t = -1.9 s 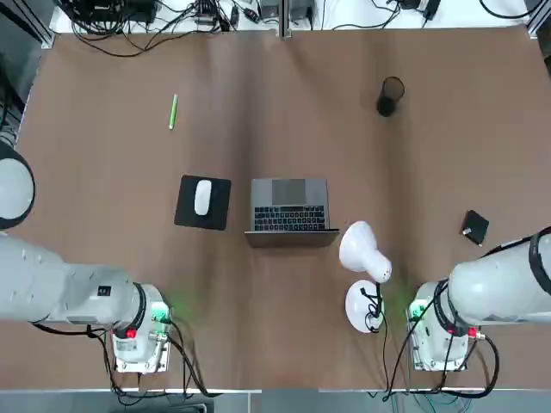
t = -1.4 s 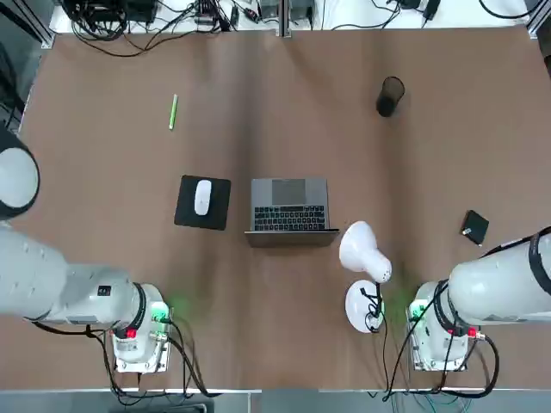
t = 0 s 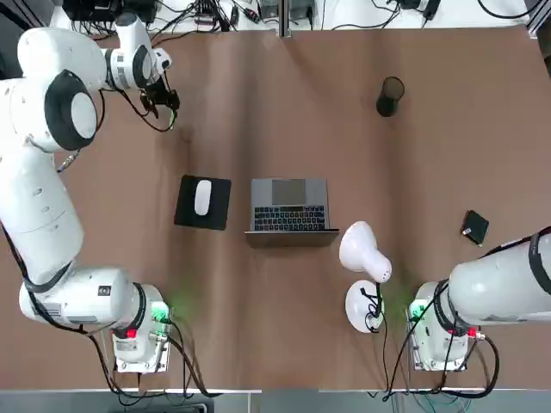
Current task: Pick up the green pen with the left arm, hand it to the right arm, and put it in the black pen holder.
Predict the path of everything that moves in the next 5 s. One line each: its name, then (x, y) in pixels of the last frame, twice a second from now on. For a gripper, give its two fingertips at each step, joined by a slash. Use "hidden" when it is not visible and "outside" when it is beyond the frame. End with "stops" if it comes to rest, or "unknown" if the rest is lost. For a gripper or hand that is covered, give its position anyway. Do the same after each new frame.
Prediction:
green pen: (173, 112) (173, 112) (174, 103) (182, 66) (206, 42) (229, 18) (252, 10) (278, 13) (293, 14) (300, 15) (303, 13)
left gripper: (176, 113)/(158, 117) (176, 117)/(165, 120) (177, 110)/(170, 112) (184, 76)/(178, 78) (205, 54)/(199, 56) (227, 32)/(221, 35) (245, 25)/(239, 28) (267, 28)/(262, 31) (282, 28)/(277, 32) (289, 28)/(284, 32) (292, 28)/(286, 31)

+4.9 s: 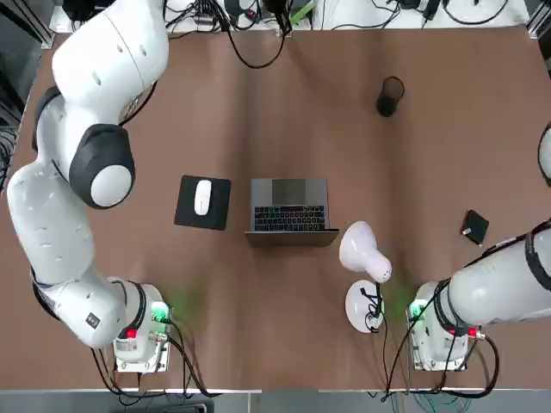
green pen: (302, 13) (305, 15) (306, 15) (306, 15) (306, 15) (305, 16) (304, 16) (306, 19) (336, 15) (376, 18) (395, 32)
left gripper: (291, 28)/(286, 31) (294, 29)/(289, 33) (294, 30)/(289, 34) (294, 30)/(289, 34) (294, 30)/(289, 34) (294, 30)/(289, 34) (294, 30)/(288, 35) (292, 24)/(283, 31) (268, 10)/(259, 18) outside outside
right gripper: outside outside (343, 21)/(342, 9) (323, 28)/(319, 14) (317, 26)/(314, 12) (312, 22)/(311, 9) (310, 17)/(311, 9) (313, 13)/(314, 7) (332, 3)/(332, 0) outside (395, 17)/(397, 13)

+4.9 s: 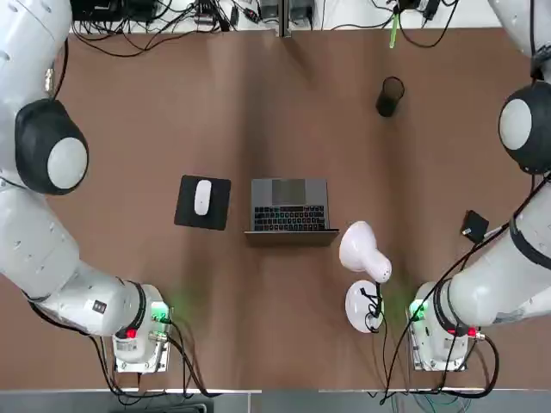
green pen: (394, 28) (395, 46) (396, 64) (395, 81) (392, 99) (391, 92) stops
right gripper: (395, 13)/(397, 9) (396, 34)/(397, 29) (396, 55)/(398, 50) (394, 58)/(395, 52) (391, 47)/(392, 40) outside outside outside outside outside outside

